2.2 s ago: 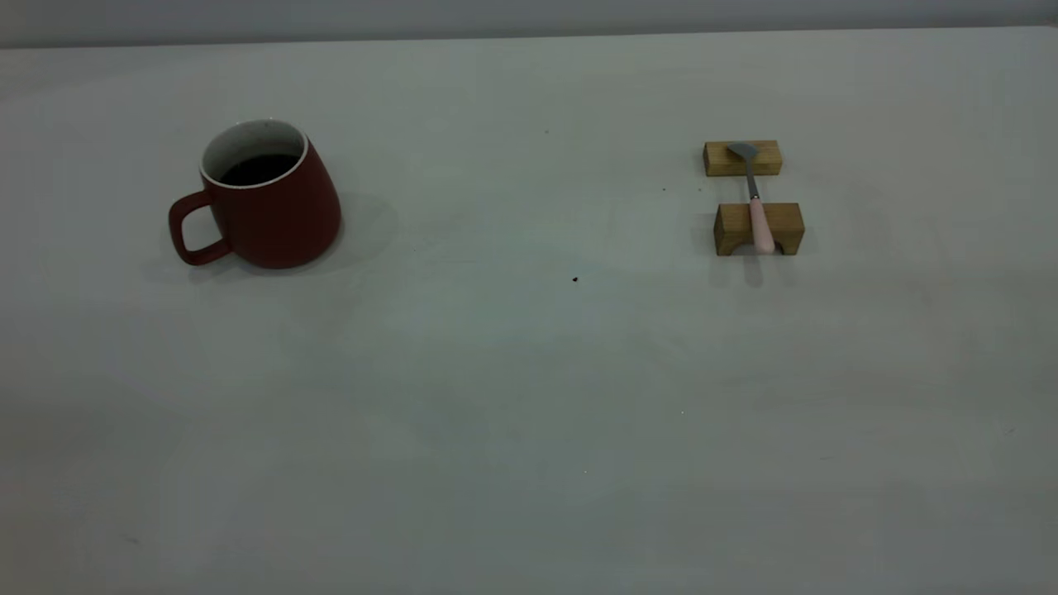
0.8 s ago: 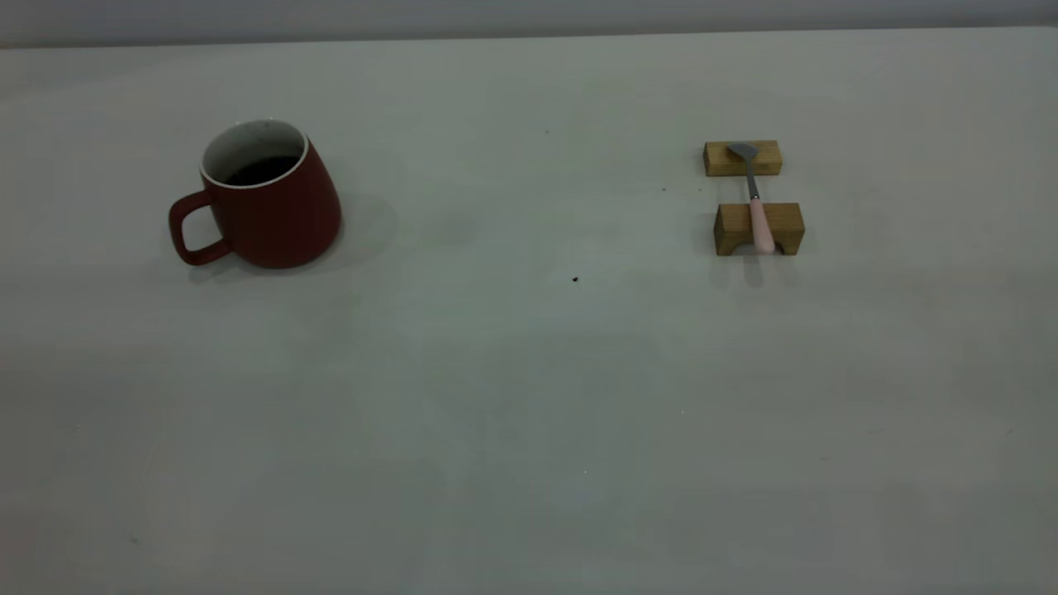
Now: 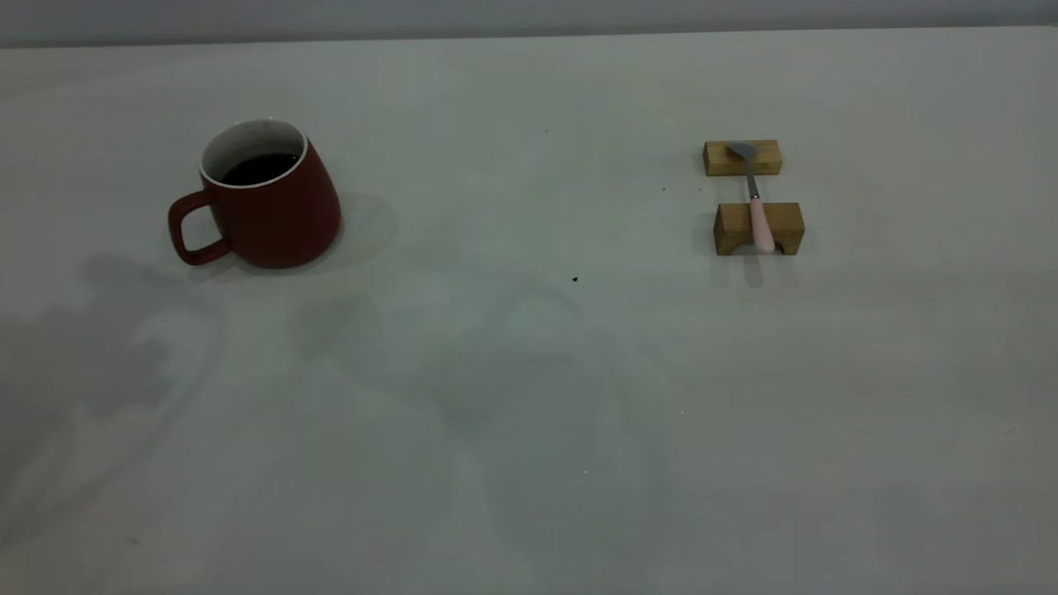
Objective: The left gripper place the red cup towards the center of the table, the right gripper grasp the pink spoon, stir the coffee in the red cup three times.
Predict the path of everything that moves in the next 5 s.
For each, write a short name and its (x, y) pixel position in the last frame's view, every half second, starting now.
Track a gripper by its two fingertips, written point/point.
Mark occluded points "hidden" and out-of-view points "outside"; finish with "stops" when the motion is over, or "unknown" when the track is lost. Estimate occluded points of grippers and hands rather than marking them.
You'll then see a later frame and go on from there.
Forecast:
red cup: (261, 195) (261, 195) (261, 195) (261, 195) (269, 197) (341, 208) (432, 218) (492, 216) stops
robot's left gripper: outside (68, 82)/(95, 135) (160, 170)/(182, 215) (191, 194)/(213, 233) (202, 214)/(214, 235) (269, 220)/(276, 235) (365, 227)/(370, 245) (438, 222)/(443, 239) (434, 204)/(449, 257) outside/(372, 43) outside

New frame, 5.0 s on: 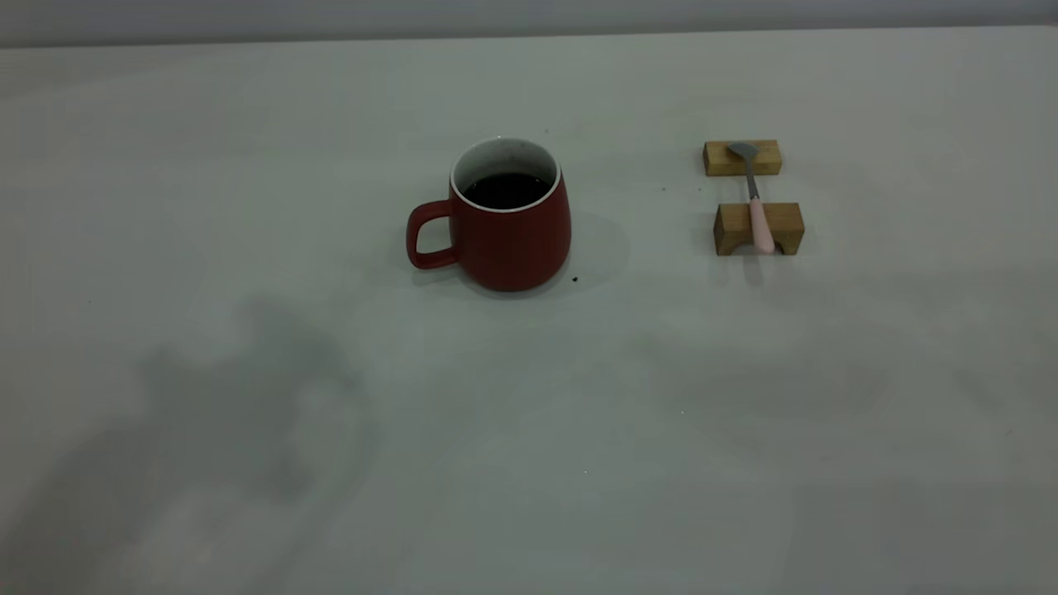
robot's right gripper: outside outside outside outside outside outside outside (811, 152)/(895, 139) (733, 213)/(803, 201) (727, 242)/(794, 232) (746, 239)/(796, 231)

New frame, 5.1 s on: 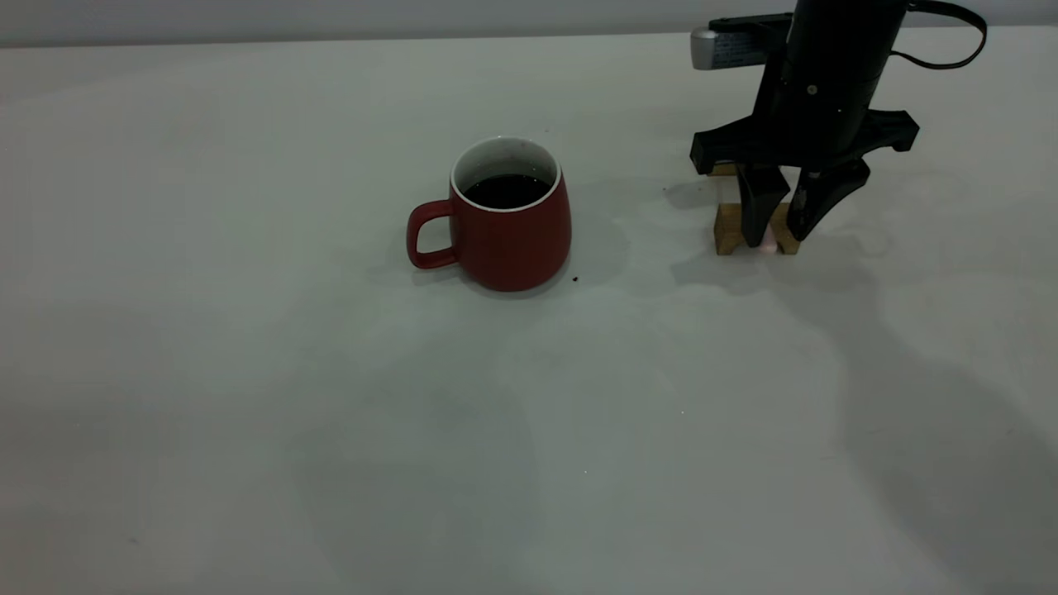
pink-handled spoon: (757, 198) (762, 198) (767, 198) (729, 43) hidden (458, 59) (471, 117) (476, 148) (491, 154) stops
robot's right gripper: (751, 238)/(793, 232) (754, 245)/(791, 239) (765, 248)/(784, 245) (730, 98)/(750, 101) outside outside (438, 99)/(435, 114) (473, 103)/(470, 115) (454, 82)/(452, 97) (441, 97)/(439, 111) (481, 96)/(480, 110)

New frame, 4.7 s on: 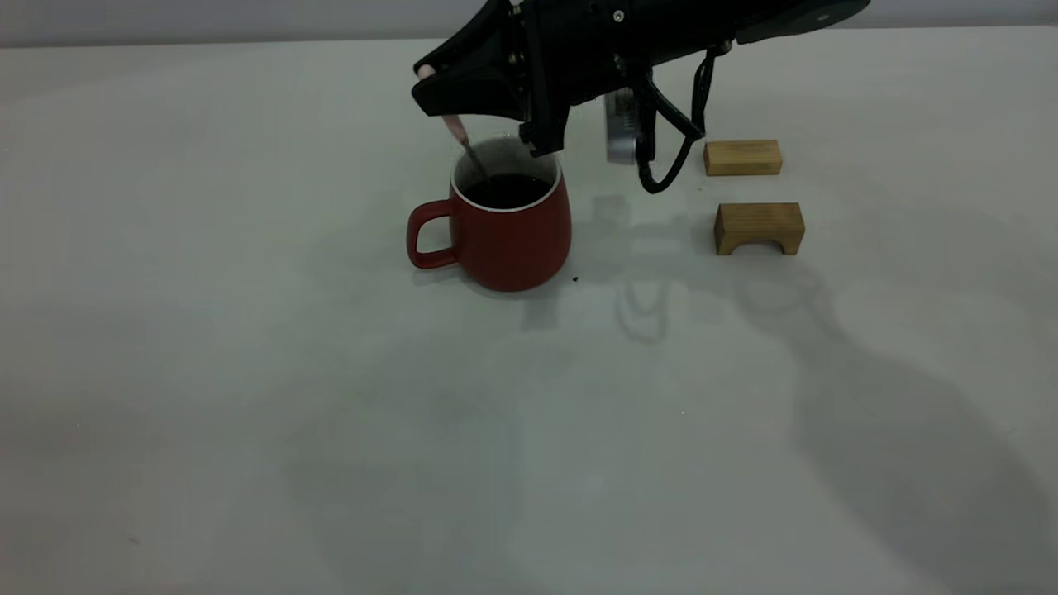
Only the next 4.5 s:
pink-handled spoon: (468, 145) (503, 166) (476, 152) (475, 164) (473, 176) stops
robot's right gripper: (430, 85)/(428, 101) (471, 108)/(469, 121) (442, 89)/(439, 103) (462, 114)/(461, 136) (462, 41)/(485, 106) outside outside outside outside outside

